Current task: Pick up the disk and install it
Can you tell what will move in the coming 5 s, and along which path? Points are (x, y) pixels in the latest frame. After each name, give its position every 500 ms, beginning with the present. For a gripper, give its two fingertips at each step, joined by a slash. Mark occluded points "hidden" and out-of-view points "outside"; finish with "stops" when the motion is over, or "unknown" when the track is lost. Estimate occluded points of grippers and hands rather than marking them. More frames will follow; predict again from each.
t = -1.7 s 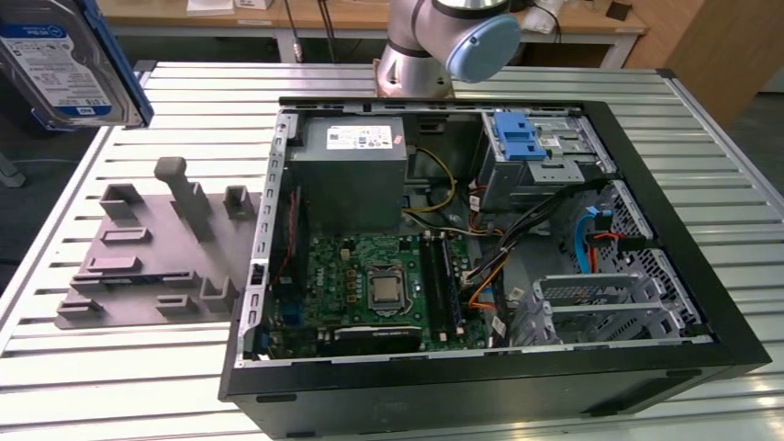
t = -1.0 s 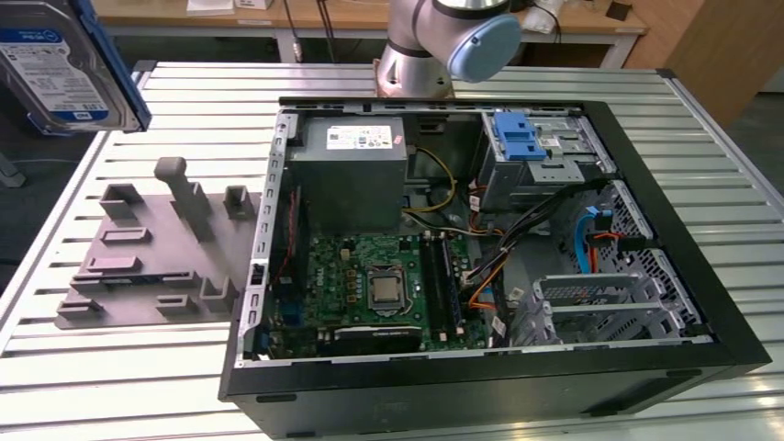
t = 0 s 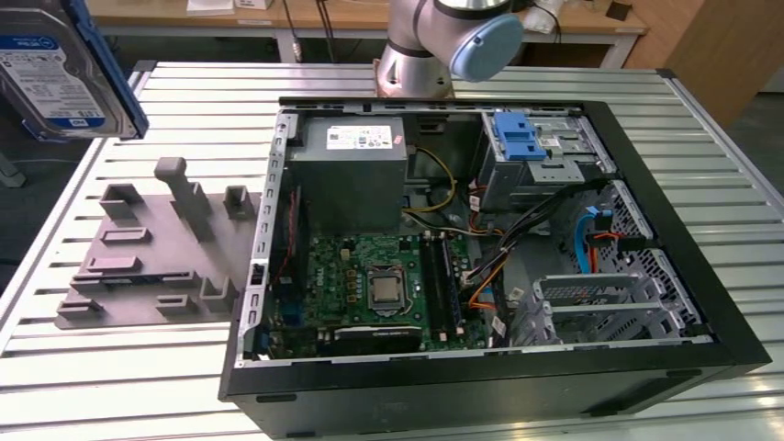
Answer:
hard disk in blue caddy: (48, 67) (49, 68) (49, 67) (55, 65) (62, 64) (71, 64) (75, 61) (77, 59) (77, 59) (76, 62) (74, 66)
gripper: outside (1, 26)/outside outside (2, 20)/outside (13, 19)/outside (22, 19)/(6, 35) (32, 19)/(16, 35) (31, 13)/(14, 29) (29, 10)/(13, 26) (26, 14)/(9, 31) (23, 18)/(6, 35)

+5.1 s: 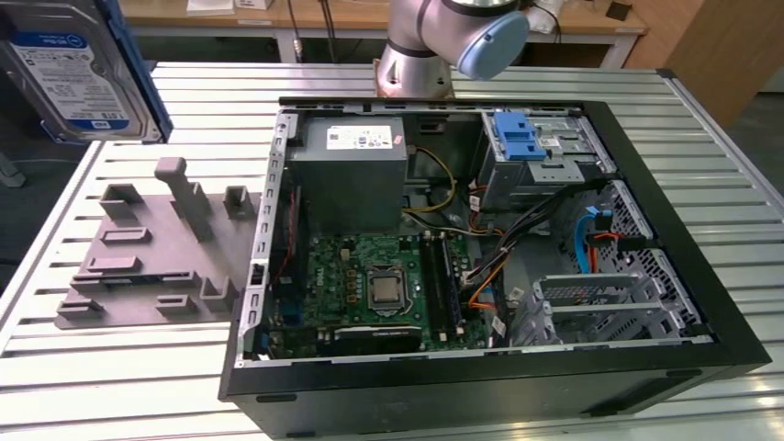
hard disk in blue caddy: (74, 66) (72, 70) (75, 71) (82, 71) (90, 71) (98, 71) (106, 71) (113, 71) (118, 71) (122, 71) (125, 71)
gripper: (22, 19)/(5, 36) (19, 23)/(1, 40) (22, 24)/(5, 41) (30, 24)/(13, 41) (41, 24)/(24, 41) (50, 24)/(34, 41) (58, 24)/(42, 41) (65, 25)/(50, 42) (70, 25)/(55, 42) (73, 25)/(59, 42) (77, 25)/(63, 42)

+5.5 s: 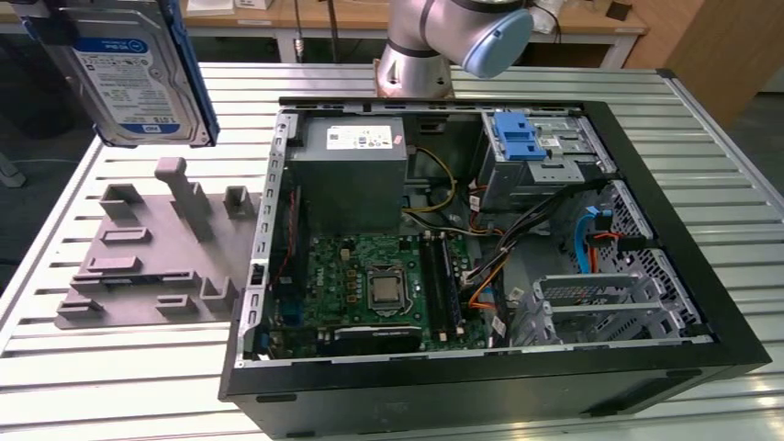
hard disk in blue caddy: (129, 71) (137, 71) (146, 72) (157, 75) (168, 78) (179, 81) (191, 85) (203, 89) (215, 91) (226, 93) (238, 95)
gripper: (81, 25)/(67, 42) (89, 25)/(75, 42) (102, 26)/(89, 43) (115, 28)/(102, 45) (125, 32)/(113, 49) (135, 36)/(124, 54) (147, 41)/(135, 59) (158, 44)/(147, 62) (170, 46)/(160, 65) (184, 49)/(175, 68) (196, 51)/(188, 70)

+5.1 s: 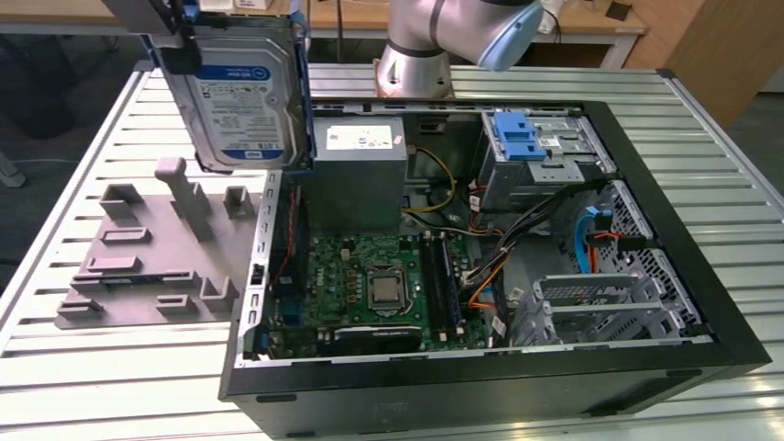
hard disk in blue caddy: (240, 96) (249, 96) (256, 97) (263, 99) (269, 100) (274, 100) (281, 101) (290, 102) (302, 104) (313, 105) (325, 107)
gripper: (198, 51)/(190, 71) (208, 53)/(200, 72) (216, 54)/(208, 74) (223, 55)/(215, 75) (229, 56)/(221, 76) (234, 57)/(227, 77) (241, 58)/(235, 77) (248, 58)/(242, 78) (259, 58)/(254, 78) (273, 59)/(268, 79) (284, 63)/(281, 83)

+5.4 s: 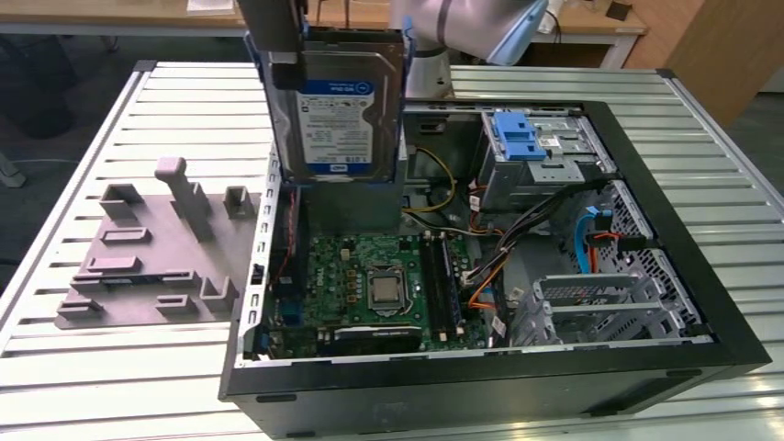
hard disk in blue caddy: (334, 108) (354, 109) (373, 110) (393, 111) (409, 111) (421, 112) (434, 113) (443, 113) (452, 113) (462, 114) (471, 114)
gripper: (298, 66)/(294, 86) (319, 68)/(317, 88) (338, 69)/(337, 89) (356, 70)/(356, 90) (372, 70)/(373, 90) (379, 71)/(379, 92) (398, 72)/(399, 93) (419, 73)/(422, 93) (435, 73)/(439, 93) stops

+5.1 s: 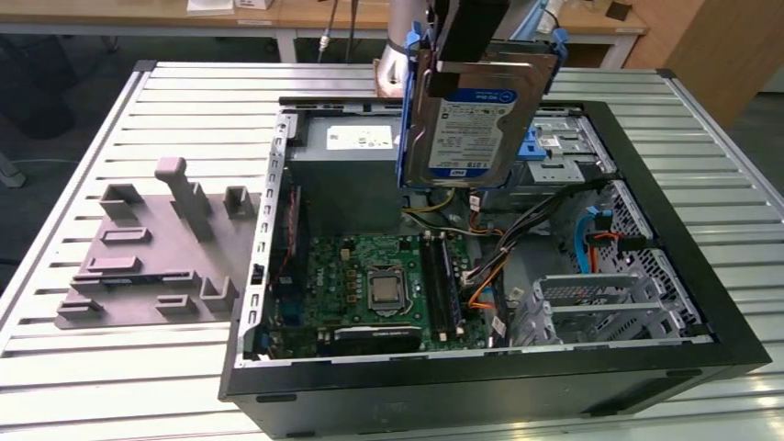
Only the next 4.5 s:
hard disk in blue caddy: (473, 114) (476, 119) (478, 125) (482, 136) (487, 143) (499, 149) (507, 159) (514, 173) (523, 184) (537, 187)
gripper: (436, 73)/(440, 93) (437, 74)/(440, 94) (439, 83)/(443, 104) (442, 96)/(446, 119) (445, 103)/(449, 127) (459, 106)/(464, 130) (465, 117)/(471, 142) (469, 133)/(476, 160) (479, 142)/(487, 169) (495, 145)/(503, 173)

